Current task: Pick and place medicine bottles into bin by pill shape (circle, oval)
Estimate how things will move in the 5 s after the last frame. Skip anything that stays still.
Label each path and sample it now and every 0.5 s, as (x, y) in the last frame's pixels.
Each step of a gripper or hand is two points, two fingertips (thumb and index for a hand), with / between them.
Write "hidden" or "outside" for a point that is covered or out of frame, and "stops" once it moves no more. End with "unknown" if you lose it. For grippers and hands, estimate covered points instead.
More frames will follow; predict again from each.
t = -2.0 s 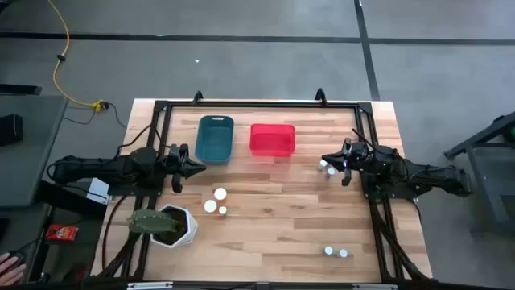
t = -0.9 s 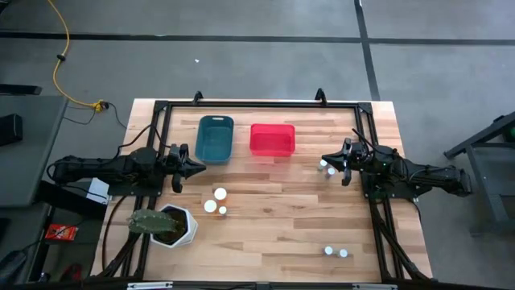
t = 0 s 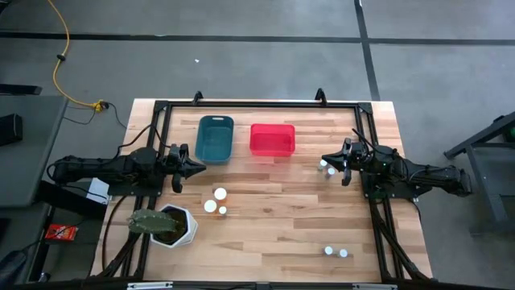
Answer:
robot's left gripper: (206, 169)/(206, 169) (206, 169)/(206, 169) (206, 169)/(206, 169) (206, 169)/(206, 169) (206, 169)/(206, 169) (206, 169)/(206, 169) (206, 169)/(206, 169) (206, 169)/(206, 169) (206, 169)/(206, 169) (205, 160)/(205, 160) (213, 147)/(214, 156)

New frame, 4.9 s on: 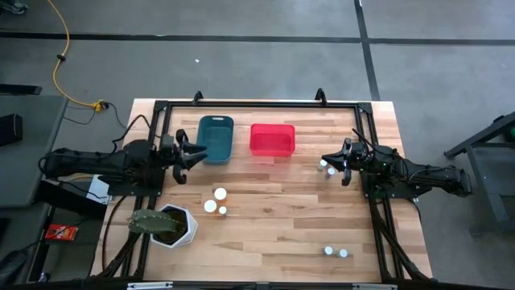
robot's left gripper: (209, 148)/(209, 155) (224, 158)/(223, 174) (230, 184)/(225, 200) (226, 187)/(222, 202) (223, 186)/(219, 200) (223, 186)/(219, 201) (222, 186)/(218, 201) (223, 187)/(218, 201) (224, 187)/(219, 201) (223, 189)/(219, 198) (228, 163)/(225, 175)

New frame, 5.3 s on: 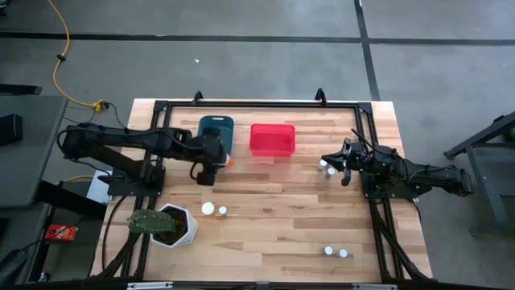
orange pill bottle with white cap: (227, 160) (219, 135) (213, 132) stops
robot's left gripper: (225, 153)/(223, 164) (215, 128)/(217, 138) (208, 126)/(212, 135) (205, 127)/(210, 135) (205, 125)/(211, 136) (217, 108)/(225, 119) (233, 136)/(237, 152) (232, 150)/(234, 167) stops
robot's right gripper: (321, 158)/(321, 158) (321, 158)/(321, 158) (321, 158)/(321, 158) (321, 158)/(321, 158) (321, 158)/(321, 158) (321, 158)/(321, 158) (321, 158)/(321, 158) (321, 158)/(321, 158) (327, 146)/(327, 146) (318, 151)/(320, 146) (319, 167)/(323, 159)

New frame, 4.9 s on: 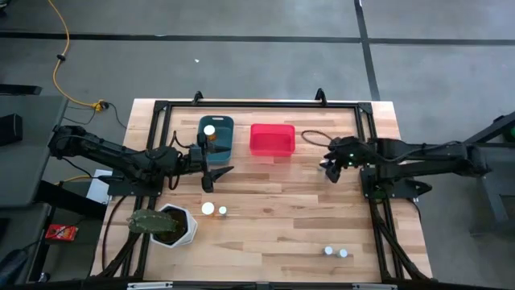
robot's right gripper: (320, 165)/(324, 158) (319, 167)/(323, 159) (322, 167)/(327, 160) (320, 168)/(325, 161) (319, 165)/(322, 160) (320, 165)/(323, 162) (316, 169)/(319, 163) (319, 172)/(321, 162) (322, 176)/(322, 166) stops

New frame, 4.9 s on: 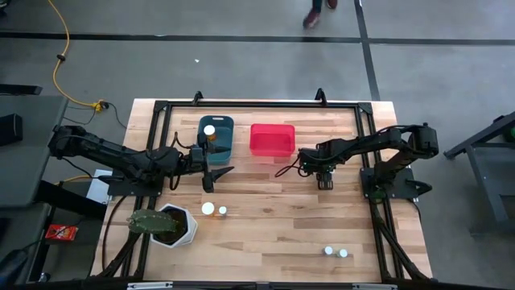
small vial with white cap: hidden hidden hidden hidden (282, 141) (283, 135) (278, 138) (275, 140) (273, 142) stops
hand on the left: outside outside (320, 33)/(317, 37) (321, 77)/(318, 81) (321, 72)/(318, 76) (323, 14)/(320, 19) outside outside outside outside outside
hand on the right: outside outside outside outside outside outside outside outside outside (438, 16)/(444, 20) (471, 16)/(479, 22)
robot's right gripper: (321, 175)/(321, 168) (318, 175)/(318, 168) (318, 173)/(317, 168) (299, 158)/(300, 153) (279, 143)/(280, 138) (280, 136)/(282, 131) (275, 140)/(277, 136) (275, 143)/(278, 136) (277, 144)/(281, 135) (282, 157)/(284, 146) (282, 157)/(284, 146)

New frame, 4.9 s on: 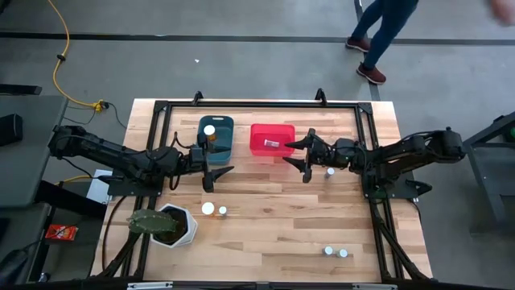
hand on the left: outside outside outside outside outside outside (306, 4)/(303, 8) (310, 26)/(307, 30) (304, 54)/(300, 59) outside outside
hand on the right: (496, 18)/(505, 24) (371, 11)/(376, 15) outside outside outside outside outside (385, 12)/(398, 18) (425, 23)/(444, 24) outside outside
robot's left gripper: (232, 150)/(234, 167) (232, 150)/(234, 167) (234, 153)/(238, 168) (214, 176)/(213, 193) (212, 195)/(209, 211) (212, 199)/(210, 215) (207, 199)/(206, 215) (210, 200)/(208, 215) (210, 202)/(208, 213) (210, 180)/(208, 192) (213, 131)/(214, 141)

